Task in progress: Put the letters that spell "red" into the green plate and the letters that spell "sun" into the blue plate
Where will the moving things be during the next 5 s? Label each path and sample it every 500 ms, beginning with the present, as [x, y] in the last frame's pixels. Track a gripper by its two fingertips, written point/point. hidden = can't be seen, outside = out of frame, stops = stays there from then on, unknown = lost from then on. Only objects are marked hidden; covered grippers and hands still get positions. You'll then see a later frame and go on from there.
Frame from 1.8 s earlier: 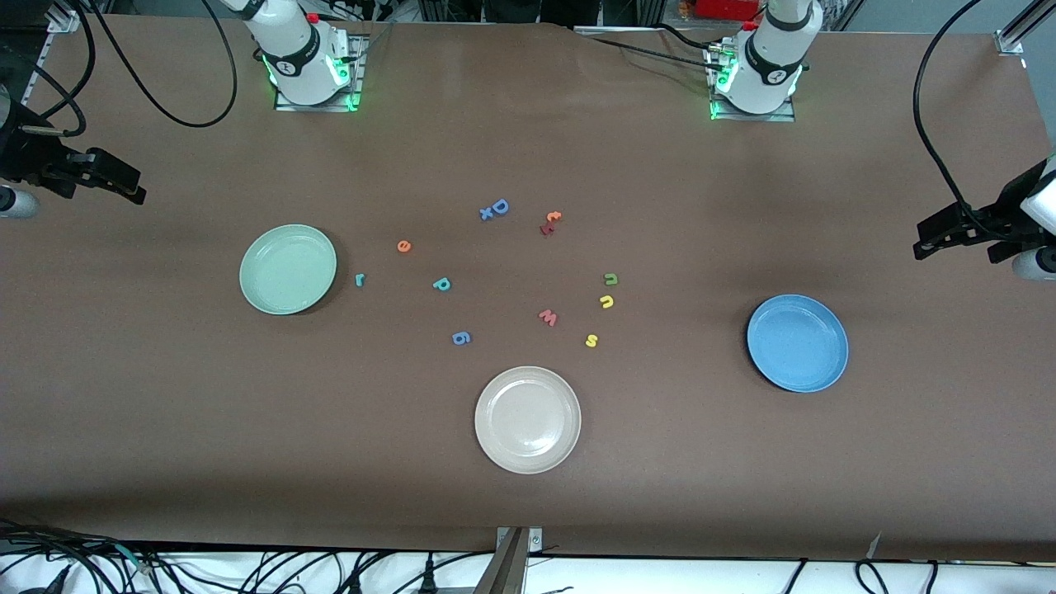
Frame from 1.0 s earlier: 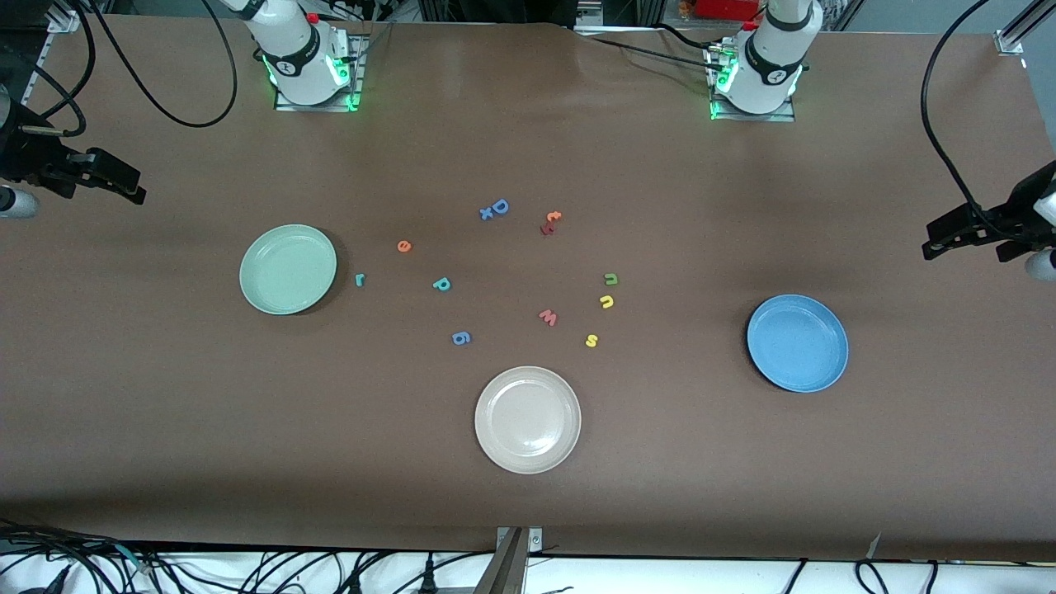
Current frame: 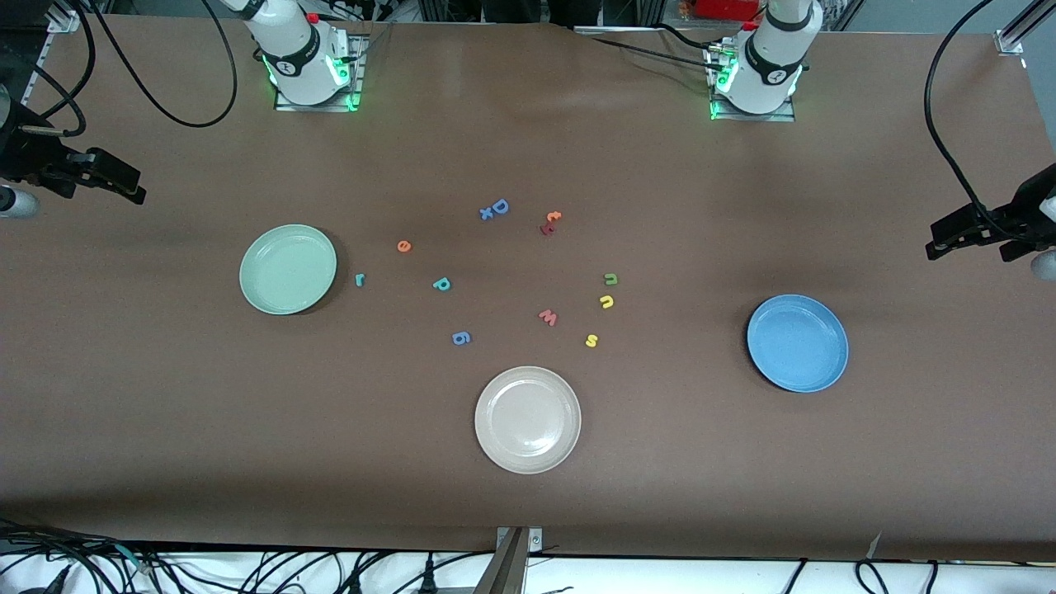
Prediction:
robot's left gripper: [931, 252]/[1000, 254] [931, 252]/[1000, 254] [925, 252]/[994, 255] [917, 252]/[987, 255] [917, 252]/[987, 256] [909, 253]/[980, 258] [908, 246]/[981, 251] [893, 249]/[963, 255] [831, 255]/[894, 265] [804, 254]/[862, 264] [702, 260]/[755, 260]
robot's right gripper: [76, 193]/[140, 199] [76, 193]/[140, 198] [76, 193]/[140, 198] [76, 193]/[140, 198] [122, 202]/[181, 205] [226, 242]/[278, 238] [316, 256]/[364, 253] [381, 262]/[425, 266] [410, 268]/[446, 280] [427, 272]/[454, 290] [433, 276]/[453, 289]

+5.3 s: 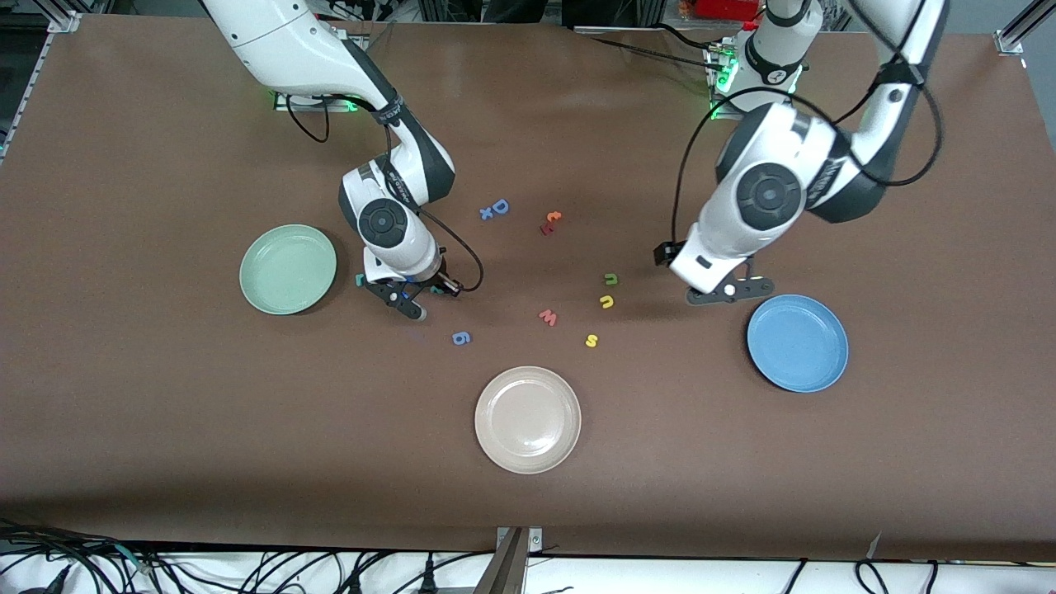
robot's left gripper: [670, 261]/[720, 254] [646, 280]/[690, 272] [613, 288]/[652, 277] [601, 280]/[638, 269] [598, 274]/[632, 265] [598, 273]/[633, 266] [597, 272]/[632, 267] [601, 275]/[636, 269] [603, 275]/[634, 271] [605, 276]/[628, 273] [608, 276]/[622, 274]
robot's right gripper: [438, 282]/[447, 289] [410, 282]/[421, 288] [316, 268]/[329, 271] [274, 255]/[286, 257] [266, 254]/[297, 258] [295, 266]/[339, 265] [334, 274]/[362, 271] [345, 281]/[372, 278] [347, 280]/[373, 277] [355, 279]/[366, 278] [356, 278]/[364, 277]

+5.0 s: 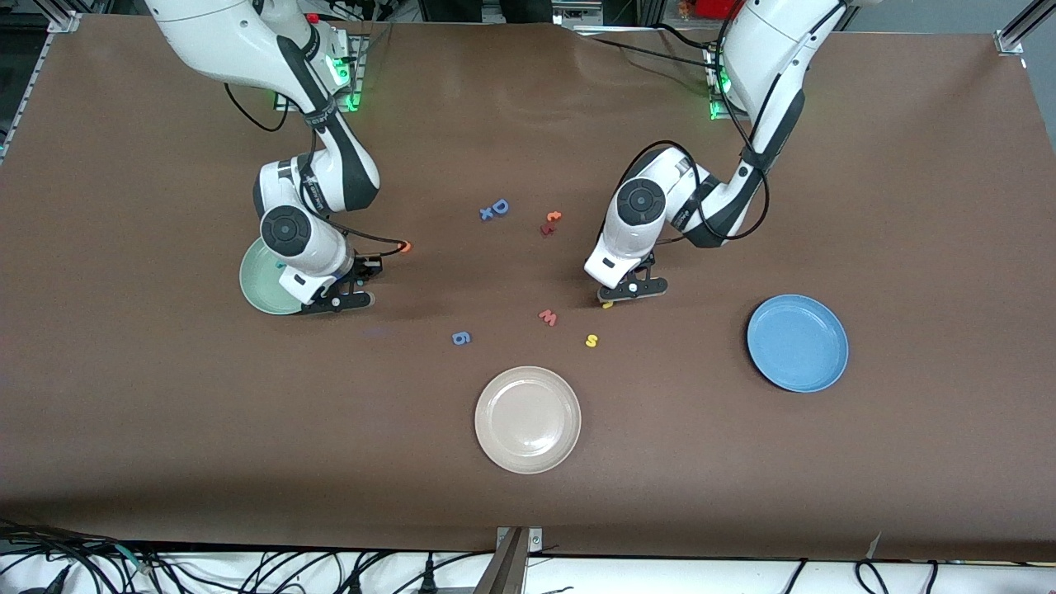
robot's left gripper: [608, 276]/[621, 274] [611, 276]/[618, 275] [610, 277]/[626, 276] [609, 282]/[628, 281] [603, 289]/[623, 288] [602, 289]/[621, 289] [603, 289]/[616, 289] [604, 290]/[617, 290] [622, 289]/[634, 289] [720, 310]/[734, 312] [767, 323]/[780, 328]
robot's right gripper: [356, 278]/[364, 277] [331, 266]/[340, 265] [291, 246]/[299, 245] [302, 242]/[313, 241] [290, 247]/[331, 246] [350, 239]/[393, 248] [385, 233]/[422, 250] [386, 231]/[415, 248] [392, 236]/[413, 249] [394, 238]/[413, 250] [401, 244]/[412, 251]

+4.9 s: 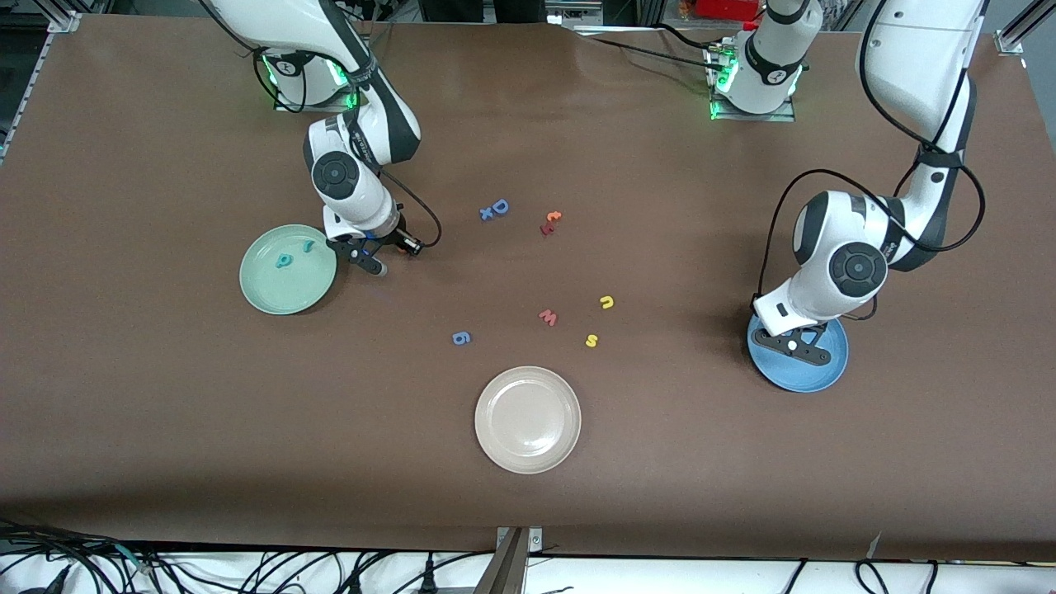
robot's left gripper: [767, 320]/[780, 324] [758, 325]/[783, 334] [709, 316]/[751, 327] [636, 303]/[676, 296] [601, 307]/[633, 290] [592, 305]/[622, 291] [598, 305]/[624, 295] [595, 304]/[620, 294] [599, 303]/[612, 298] [609, 306]/[621, 303] [729, 332]/[743, 336]
robot's right gripper: [397, 242]/[413, 252] [401, 242]/[412, 247] [357, 249]/[370, 253] [299, 266]/[312, 268] [289, 274]/[301, 276] [273, 271]/[312, 275] [219, 236]/[270, 240] [165, 209]/[221, 209] [119, 221]/[181, 220] [89, 195]/[150, 195] [87, 200]/[149, 200]

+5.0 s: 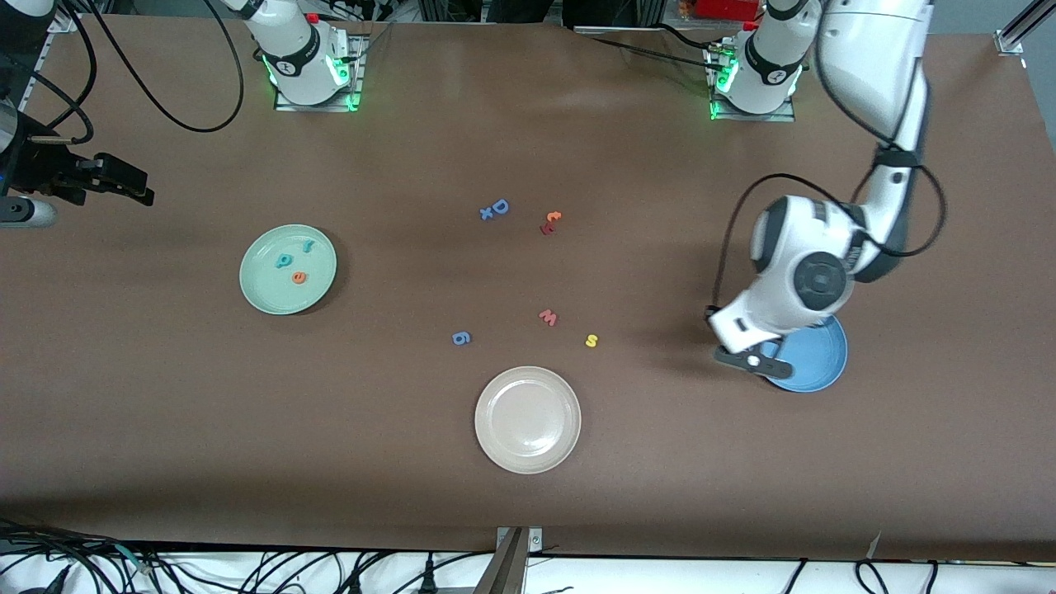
robot's left gripper: [718, 330]/[731, 334] [790, 333]/[802, 340] [792, 338]/[810, 350] [736, 324]/[778, 342] [615, 302]/[658, 306] [589, 321]/[628, 329] [579, 332]/[612, 340] [581, 337]/[607, 344] [580, 337]/[604, 344] [588, 341]/[598, 344] [640, 361]/[650, 365]

